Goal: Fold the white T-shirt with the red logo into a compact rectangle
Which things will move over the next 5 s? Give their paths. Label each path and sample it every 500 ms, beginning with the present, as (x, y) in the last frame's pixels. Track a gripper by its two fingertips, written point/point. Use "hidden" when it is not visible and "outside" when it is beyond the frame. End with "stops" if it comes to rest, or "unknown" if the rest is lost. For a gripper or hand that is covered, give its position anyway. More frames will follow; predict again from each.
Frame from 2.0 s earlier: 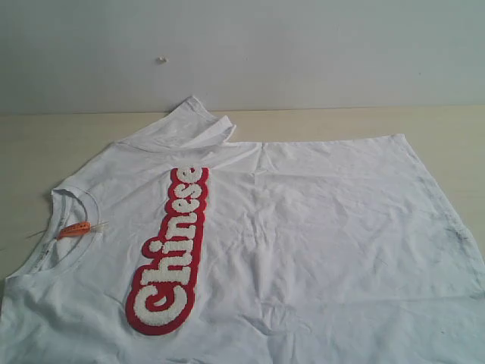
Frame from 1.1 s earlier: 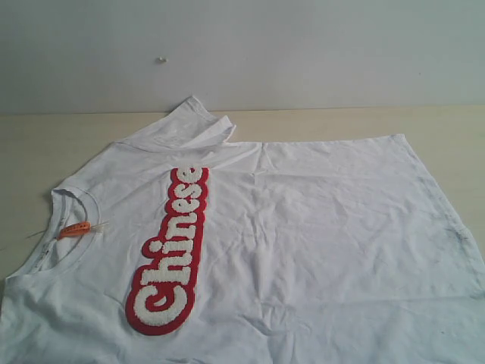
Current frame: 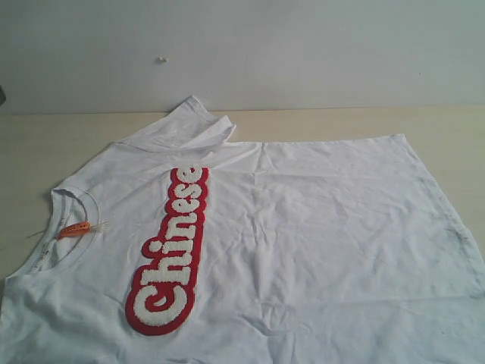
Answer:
robot's left gripper: outside (89, 118)/(90, 119) (138, 119)/(139, 119) (160, 98)/(160, 99) (103, 197)/(103, 197) (52, 195)/(45, 250) (70, 181)/(57, 239) (40, 194)/(9, 248) (62, 217)/(37, 269) (64, 215)/(42, 269) (66, 219)/(43, 273)
robot's right gripper: outside outside (416, 82)/(417, 82) (391, 79)/(391, 79) (423, 134)/(424, 133) (453, 214)/(460, 169) (440, 182)/(452, 136) (451, 194)/(446, 143) (443, 212)/(437, 164) (440, 212)/(435, 164) (446, 228)/(436, 181)

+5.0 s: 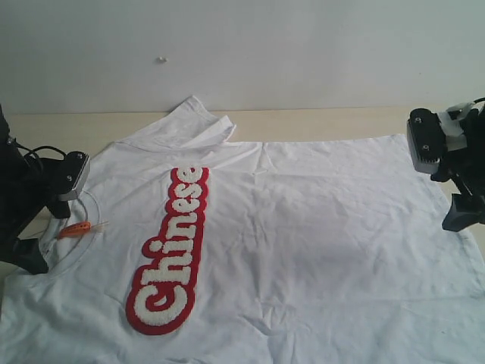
robot's left gripper: (66, 219)/(43, 273) (66, 220)/(43, 273) (66, 220)/(44, 273) (67, 220)/(45, 273) (67, 220)/(45, 273) (68, 221)/(45, 274) (68, 222)/(46, 275) (69, 222)/(47, 275) (69, 222)/(48, 275) (69, 222)/(48, 274) (58, 236)/(54, 249)
robot's right gripper: (446, 228)/(436, 181) (472, 239)/(459, 194) (458, 240)/(445, 198) (458, 231)/(446, 192) (458, 244)/(445, 206) (459, 245)/(445, 206) (456, 244)/(447, 207) (456, 244)/(447, 207) (457, 231)/(454, 220) (455, 225)/(454, 221) (454, 224)/(454, 221)

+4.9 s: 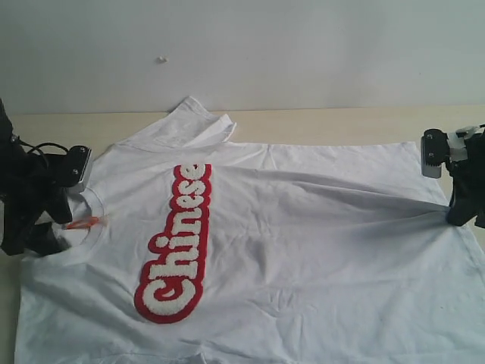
white T-shirt with red logo: (252, 249) (252, 249) (230, 225) (207, 200) (194, 121) (209, 140) (205, 150) (216, 164) (213, 193) (193, 205) (207, 183)
robot's left gripper: (67, 225)/(55, 262) (51, 245)/(49, 249) (42, 237)/(40, 241) (20, 165)/(20, 169) outside outside outside outside outside outside (14, 125)/(16, 128)
robot's right gripper: (454, 224)/(454, 221) (452, 224)/(452, 220) (447, 205)/(447, 201) (465, 136)/(465, 132) outside outside outside outside outside (442, 121)/(445, 117) (417, 115)/(420, 111)

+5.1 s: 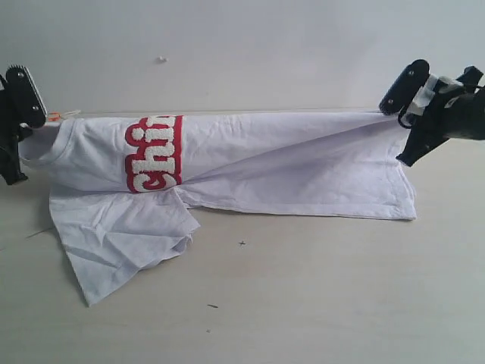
white T-shirt with red logo: (209, 179) (217, 182) (208, 184) (205, 184) (205, 184) (202, 188) (194, 210) (196, 224) (199, 235) stops
robot's left gripper: (25, 129)/(27, 132) (27, 109)/(51, 143) (6, 122)/(46, 133) (5, 115)/(44, 112) (65, 131)/(65, 131) (117, 231)/(118, 231) (88, 272)/(88, 272) (75, 290)/(76, 291) (57, 298)/(58, 298) (73, 187)/(74, 187) (76, 184)/(77, 184)
robot's right gripper: (413, 120)/(416, 117) (408, 120)/(430, 97) (378, 76)/(411, 71) (389, 128)/(390, 128) (384, 149)/(384, 149) (369, 163)/(369, 163) (385, 176)/(385, 176) (399, 204)/(399, 204) (415, 187)/(415, 186) (394, 186)/(394, 186) (385, 175)/(385, 175)

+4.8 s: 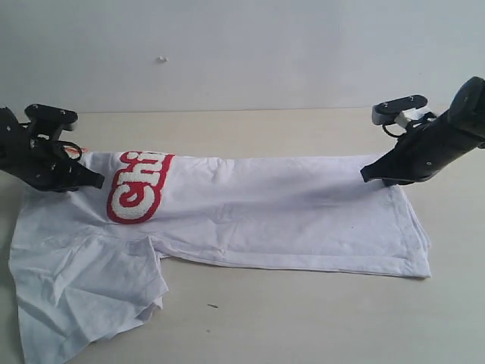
robot's left gripper: (77, 187)/(77, 187) (67, 181)/(67, 181) (104, 262)/(104, 262) (100, 288)/(100, 289) (79, 310)/(79, 311) (86, 274)/(87, 274) (100, 247)/(101, 248) (122, 281)/(123, 283) (114, 329)/outside (118, 315)/outside (111, 334)/(111, 339)
robot's right gripper: (385, 181)/(385, 181) (386, 169)/(386, 169) (376, 213)/(376, 213) (378, 215)/(379, 215) (379, 220)/(379, 220) (404, 215)/(405, 215) (410, 233)/(410, 233) (409, 232)/(410, 232) stops

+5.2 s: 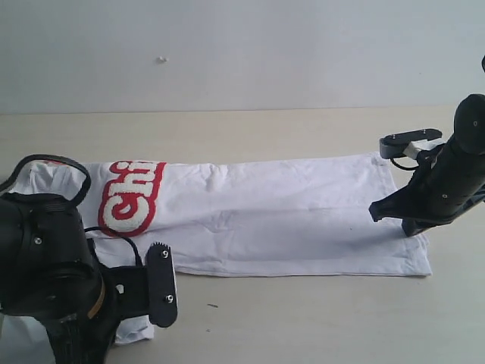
white T-shirt with red logo: (192, 241) (202, 238) (215, 227) (218, 225) (220, 222) stops
robot's left gripper: (101, 341)/(101, 346) (91, 272)/(90, 277) (131, 200)/(130, 204) (164, 160)/(155, 193) (117, 170)/(118, 170) (127, 212)/(128, 212) (145, 172)/(146, 172) (124, 148)/(125, 149) (31, 194)/(32, 194) outside/(3, 158) (5, 209)/(31, 188)
robot's right gripper: (405, 232)/(405, 232) (404, 232)/(405, 232) (403, 229)/(404, 229) (402, 223)/(402, 223) (401, 223)/(402, 223) (400, 222)/(400, 222) (397, 222)/(398, 222) (397, 222)/(397, 222) (394, 214)/(394, 214) stops

